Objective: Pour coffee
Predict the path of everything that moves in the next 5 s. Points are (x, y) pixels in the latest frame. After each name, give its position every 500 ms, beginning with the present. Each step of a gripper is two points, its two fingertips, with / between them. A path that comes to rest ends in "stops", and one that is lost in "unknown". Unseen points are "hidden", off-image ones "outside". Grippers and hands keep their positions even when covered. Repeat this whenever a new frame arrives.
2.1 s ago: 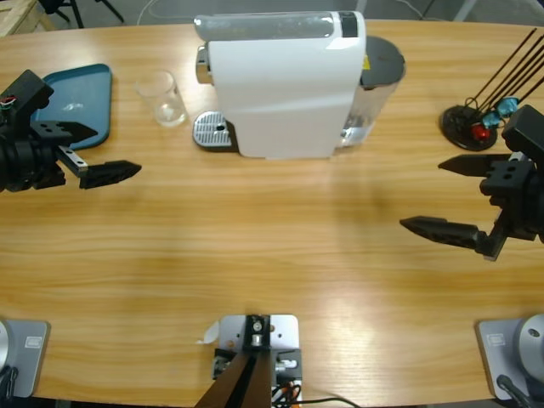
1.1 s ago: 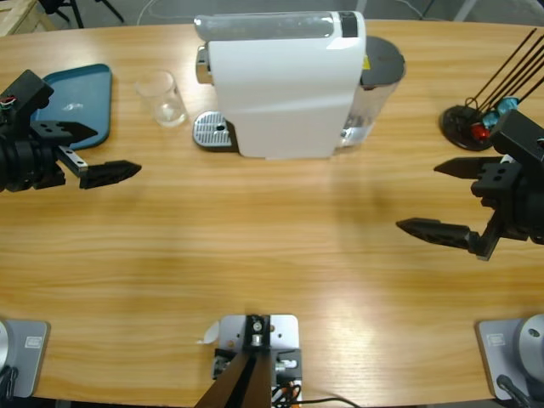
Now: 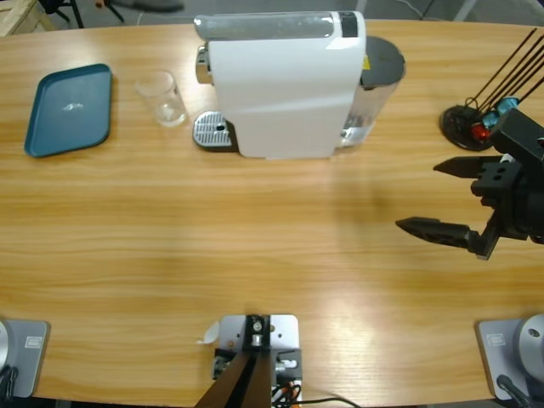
silver coffee machine lever: (264, 26) (264, 26) (264, 26) (264, 26) (265, 25) (303, 8) (328, 2) stops
left gripper: (184, 7)/(157, 0) (183, 34)/(162, 0) (192, 28)/(180, 2) (200, 22)/(199, 4) (205, 19)/(207, 8) outside outside (24, 88)/(0, 68) (32, 95)/(15, 82) (42, 105)/(34, 99) (48, 111)/(46, 109)
right gripper: (395, 223)/(433, 168) (394, 223)/(433, 168) (394, 222)/(432, 168) (394, 222)/(432, 168) (394, 220)/(431, 166) (394, 220)/(431, 166) (426, 180)/(474, 137) (482, 116)/(533, 88) (490, 105)/(533, 82) (487, 106)/(521, 87) (486, 106)/(511, 92)

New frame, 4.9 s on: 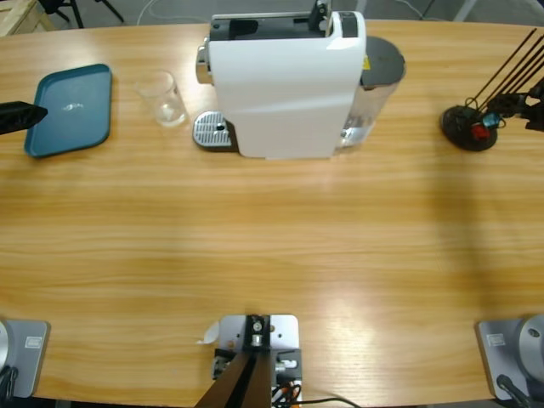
blue coffee capsule: hidden hidden hidden (508, 109) (511, 128) hidden hidden hidden hidden hidden hidden
left gripper: (48, 111)/(46, 109) (49, 111)/(47, 109) (49, 111)/(48, 109) (49, 111)/(48, 109) (50, 111)/(48, 109) (50, 111)/(48, 109) (50, 111)/(49, 109) (51, 111)/(49, 109) (54, 113)/(52, 111) (58, 115)/(56, 113) (60, 117)/(59, 114)
right gripper: (485, 106)/(513, 90) (488, 107)/(506, 97) (494, 109)/(503, 101) (501, 106)/(510, 99) (531, 93)/(537, 88) outside outside outside outside outside outside

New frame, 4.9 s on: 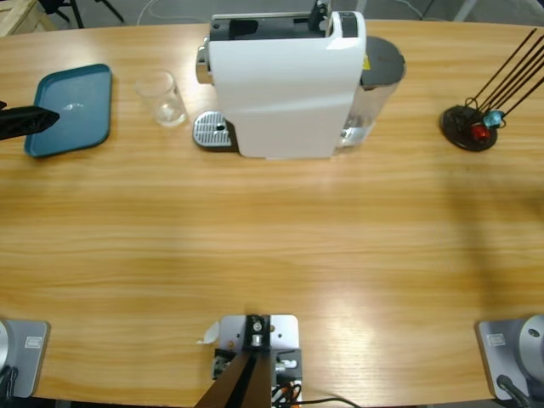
blue coffee capsule: hidden hidden hidden hidden hidden hidden (313, 227) (223, 250) (206, 257) (208, 255) (219, 250)
left gripper: (60, 116)/(59, 114) (61, 117)/(59, 115) (61, 118)/(60, 116) (62, 118)/(60, 116) (63, 118)/(61, 116) (64, 119)/(63, 117) (66, 121)/(65, 118) (71, 123)/(69, 121) stops
right gripper: outside outside outside outside outside outside outside (408, 100)/(419, 66) (343, 192)/(369, 119) (276, 196)/(302, 154) (232, 222)/(261, 183)

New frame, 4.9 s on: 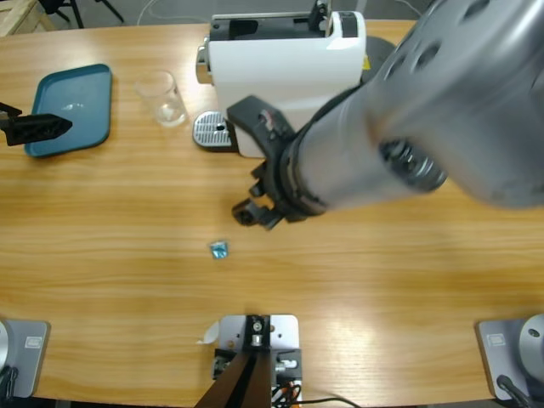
left gripper: (73, 125)/(71, 122) (73, 125)/(71, 122) (73, 125)/(71, 122) (74, 125)/(72, 122) (74, 125)/(73, 123) (75, 126)/(73, 123) (76, 143)/(75, 141) (79, 173)/(77, 170) (82, 202)/(80, 200) (76, 203)/(75, 201) (79, 171)/(77, 168)
right gripper: (236, 216)/(265, 177) (216, 247)/(244, 210) (199, 270)/(226, 237) (198, 268)/(223, 240) (195, 267)/(218, 243) (193, 263)/(210, 248) outside outside outside outside outside

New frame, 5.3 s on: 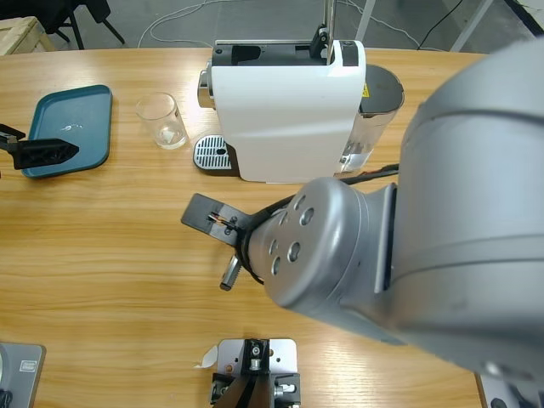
right gripper: (242, 253)/(248, 245) (248, 186)/(256, 179) (239, 126)/(250, 120) (238, 74)/(251, 70) (249, 55)/(261, 52) (242, 59)/(253, 55) (238, 61)/(249, 56) (242, 62)/(248, 43) outside outside outside

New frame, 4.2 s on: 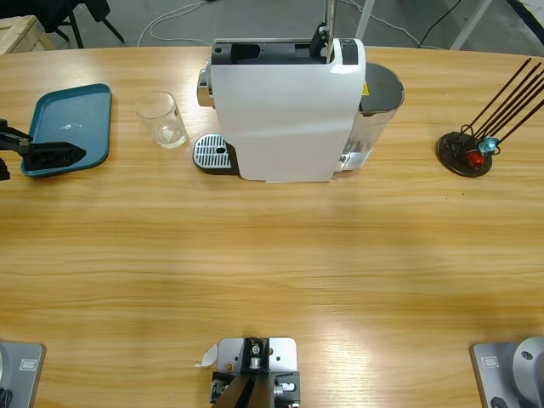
silver coffee machine lever: (330, 12) (330, 12) (330, 12) (325, 12) (301, 12) (277, 29) (263, 44) (265, 51) stops
left gripper: (87, 153)/(85, 150) (87, 153)/(85, 150) (87, 153)/(85, 150) (87, 153)/(85, 150) (88, 154)/(86, 152) (89, 156)/(88, 153) (91, 156)/(89, 154) (85, 150)/(73, 144) (120, 129)/(92, 110) (158, 117)/(129, 94) (174, 117)/(150, 99)
right gripper: outside outside outside outside outside outside (228, 40)/(233, 31) (245, 67)/(252, 48) (342, 183)/(368, 132) (403, 257)/(441, 190) (398, 258)/(437, 194)

